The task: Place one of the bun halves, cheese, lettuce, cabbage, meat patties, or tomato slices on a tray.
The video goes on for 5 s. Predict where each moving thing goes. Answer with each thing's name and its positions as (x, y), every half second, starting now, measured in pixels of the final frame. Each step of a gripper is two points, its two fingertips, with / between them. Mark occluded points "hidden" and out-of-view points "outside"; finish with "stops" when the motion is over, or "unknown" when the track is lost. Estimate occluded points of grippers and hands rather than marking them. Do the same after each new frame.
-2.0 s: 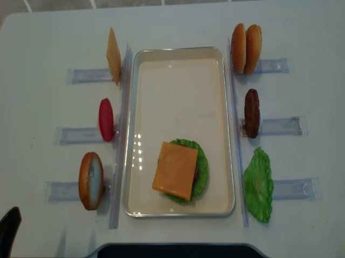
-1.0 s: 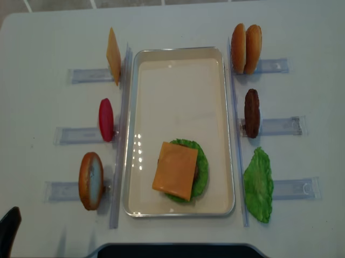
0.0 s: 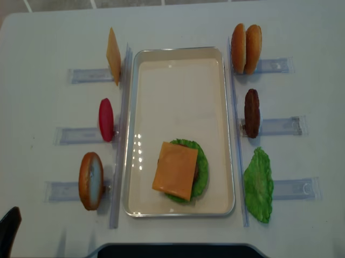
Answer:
right gripper: outside outside outside (314, 39)/(336, 40) (288, 23)/(315, 24) (243, 28)/(270, 30) (224, 27)/(250, 28) (225, 34)/(250, 35) (227, 41)/(249, 41) (230, 47)/(247, 46) (233, 52)/(246, 51)

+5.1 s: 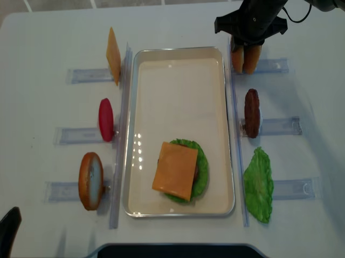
sesame top bun half: (238, 48) (238, 47) (240, 28) (213, 54) (191, 114) (178, 140) (170, 157) (165, 170) (167, 168) (169, 164) (171, 164)
right gripper: (233, 52)/(246, 51) (233, 51)/(247, 50) (237, 29)/(250, 28) (211, 55)/(225, 57) (190, 116)/(203, 118) (178, 142)/(190, 145) (171, 157)/(182, 161) (166, 170)/(176, 173) (167, 166)/(179, 171) (173, 155)/(190, 164) (198, 140)/(218, 150)

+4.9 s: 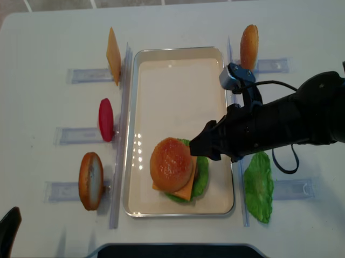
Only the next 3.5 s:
right gripper: (190, 148)/(209, 157) (244, 113)/(265, 129) (313, 108)/(326, 128) (342, 131)/(344, 149) outside outside outside outside

